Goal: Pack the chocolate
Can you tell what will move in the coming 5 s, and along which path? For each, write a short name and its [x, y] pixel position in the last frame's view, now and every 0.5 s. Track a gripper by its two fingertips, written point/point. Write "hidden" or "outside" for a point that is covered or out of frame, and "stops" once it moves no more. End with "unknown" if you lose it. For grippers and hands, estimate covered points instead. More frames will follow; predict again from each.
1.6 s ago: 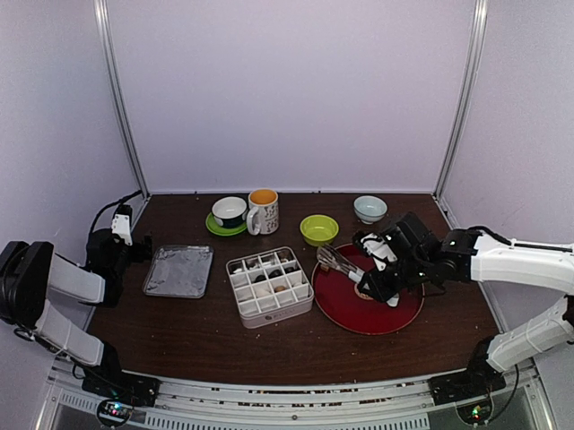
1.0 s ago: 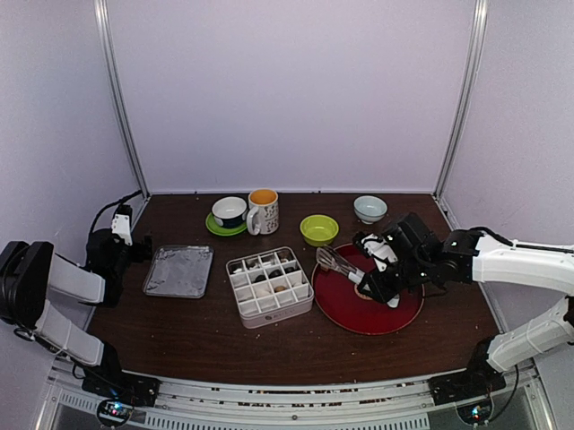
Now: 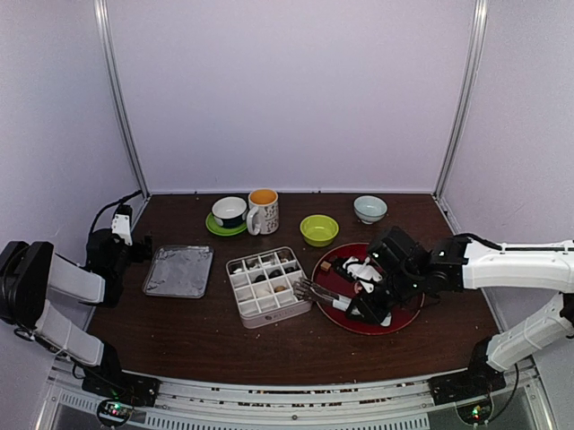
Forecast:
metal tongs with white handle: [342, 303] [345, 297] [348, 291] [357, 280] [368, 275] [365, 281] [356, 281] [353, 277] [340, 295] [332, 304] [337, 287]
light brown square chocolate: [326, 266] [326, 266] [326, 266] [326, 266] [326, 266] [326, 266] [326, 266] [324, 262] [299, 280] [288, 294] [287, 300]
robot's right gripper: [347, 315]/[353, 308] [347, 317]/[355, 307] [349, 308]/[358, 298] [359, 292]/[370, 283] [375, 283]/[387, 276] [364, 295]/[375, 288] [356, 292]/[367, 285] [355, 289]/[362, 284] [345, 304]/[350, 297] [337, 317]/[343, 309] [336, 314]/[343, 304]

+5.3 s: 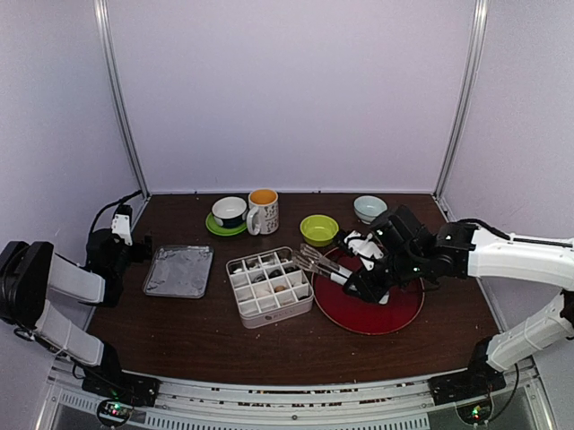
metal tongs with white handle: [341, 274] [359, 274] [363, 279] [361, 276] [359, 273] [361, 271] [361, 273] [359, 273] [359, 273] [350, 281] [336, 294]
dark chocolate piece: [334, 260] [334, 260] [334, 260] [333, 259] [332, 257] [332, 257] [332, 257] [332, 257] [330, 256] [312, 263] [293, 282]
robot's right gripper: [344, 289]/[354, 279] [362, 290]/[373, 281] [366, 294]/[378, 286] [361, 287]/[373, 281] [359, 284]/[369, 279] [362, 283]/[370, 278] [364, 287]/[374, 281] [358, 284]/[366, 280] [362, 285]/[370, 281] [351, 293]/[357, 289] [341, 304]/[347, 301]

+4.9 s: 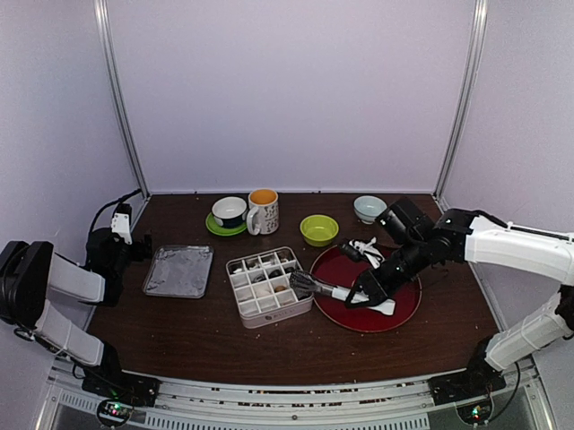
metal tongs with white handle: [342, 294] [295, 295] [284, 293] [287, 303] [286, 303] [318, 288] [363, 276] [376, 282] [375, 286] stops
dark chocolate piece: [299, 281] [254, 287] [249, 288] [252, 300] [251, 302] hidden hidden hidden hidden hidden hidden
robot's left gripper: [119, 227]/[150, 231] [119, 227]/[150, 231] [119, 227]/[150, 231] [119, 227]/[150, 231] [119, 227]/[150, 231] [119, 227]/[150, 231] [119, 227]/[150, 231] [119, 227]/[150, 231] [119, 227]/[150, 231] [119, 227]/[150, 231] [108, 219]/[140, 220]
robot's right gripper: [346, 306]/[351, 303] [297, 305]/[305, 304] [284, 302]/[294, 301] [288, 312]/[298, 311] [286, 313]/[297, 311] [297, 308]/[307, 307] [361, 283]/[371, 285] [368, 292]/[381, 291] [376, 298]/[389, 294] stops

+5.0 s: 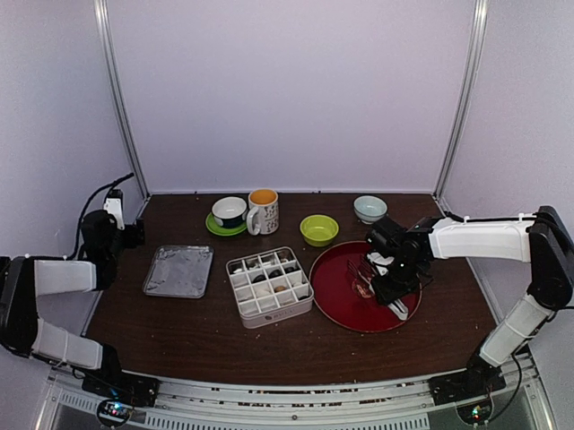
tin box with white dividers: [269, 287] [269, 287] [269, 287] [269, 287] [269, 287] [269, 287] [269, 287] [272, 297] stops
tin lid with rabbit picture: [178, 271] [178, 271] [178, 271] [178, 271] [178, 264] [176, 255] [175, 245] stops
dark chocolate piece: [303, 297] [303, 297] [303, 297] [303, 297] [303, 297] [303, 297] [303, 297] [310, 301] [315, 301] [315, 290] [317, 288]
light brown square chocolate: [287, 304] [287, 304] [287, 304] [287, 304] [287, 304] [287, 304] [287, 304] [295, 310] [303, 314] [308, 309] [310, 307]
dark chocolate piece: hidden hidden hidden hidden hidden hidden hidden hidden [275, 341] [288, 344] [294, 342]
robot's left gripper: [108, 219]/[140, 220] [121, 236]/[148, 237] [141, 266]/[156, 266] [148, 272]/[158, 271] [153, 272]/[153, 272] [144, 252]/[144, 252] stops
robot's right gripper: [379, 301]/[391, 294] [378, 301]/[391, 295] [368, 294]/[388, 284] [330, 269]/[346, 263] [306, 273]/[319, 267] [301, 283]/[311, 278] [295, 279]/[310, 273] [303, 276]/[305, 275] [303, 280]/[304, 279] [297, 265]/[298, 264] [296, 265]/[297, 264]

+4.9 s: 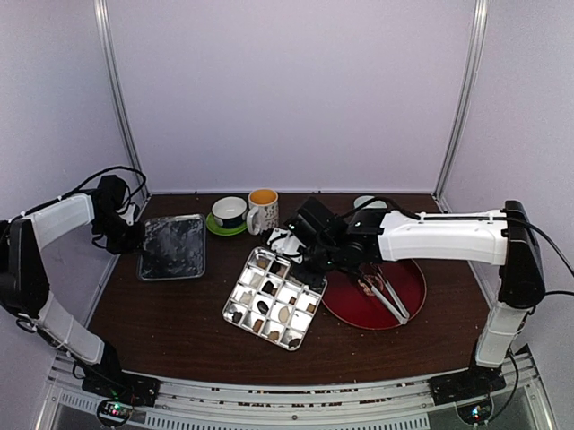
tin box with white dividers: [274, 298] [274, 297] [271, 295] [269, 297] [267, 308] [265, 318] stops
tin lid with rabbit picture: [172, 247] [172, 247] [172, 246] [172, 243] [175, 237] [179, 232] [198, 236] [207, 240] [218, 250] [221, 253] [224, 236]
dark chocolate piece: [317, 288] hidden hidden hidden hidden [306, 305] [306, 305] hidden [306, 305] hidden hidden
light brown square chocolate: [310, 307] [310, 307] [307, 305] [304, 306] [301, 314] [299, 322] stops
robot's left gripper: [141, 251]/[141, 251] [141, 251]/[141, 251] [141, 250]/[141, 250] [140, 249]/[140, 249] [145, 249]/[146, 249] [148, 238]/[148, 238] [171, 242]/[171, 242] [181, 248]/[181, 247] [191, 256]/[191, 256] [193, 257]/[194, 257] [187, 245]/[195, 244]
robot's right gripper: [296, 265]/[297, 263] [296, 264]/[296, 263] [293, 261]/[293, 260] [287, 268]/[288, 267] [285, 284]/[297, 267] [281, 234]/[305, 214] [280, 251]/[303, 220] [287, 274]/[288, 233] [263, 266]/[256, 241] [248, 265]/[244, 255] [251, 269]/[248, 265]

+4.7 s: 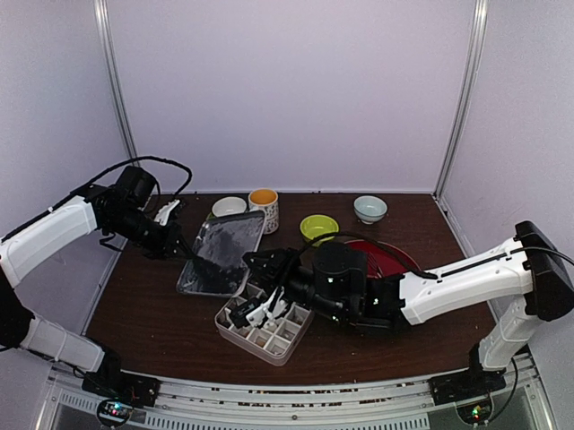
tin lid with rabbit picture: [222, 254] [225, 228] [228, 202] [257, 191] [254, 245] [262, 292] [263, 292] [248, 288] [238, 290] [235, 287] [230, 298]
robot's left gripper: [193, 257]/[193, 257] [180, 231]/[195, 230] [137, 178]/[152, 183] [132, 170]/[146, 174] [152, 214]/[169, 216] [161, 256]/[180, 258] [173, 267]/[191, 268] [179, 265]/[196, 266] [194, 285]/[210, 285] [193, 280]/[210, 281] [190, 286]/[208, 285]
robot's right gripper: [247, 265]/[244, 258] [252, 270]/[250, 265] [263, 243]/[263, 236] [298, 203]/[301, 199] [287, 253]/[288, 252] [289, 294]/[290, 294] [283, 288]/[283, 288] [257, 271]/[257, 271] [257, 287]/[257, 287] [247, 275]/[247, 275] [242, 289]/[242, 289]

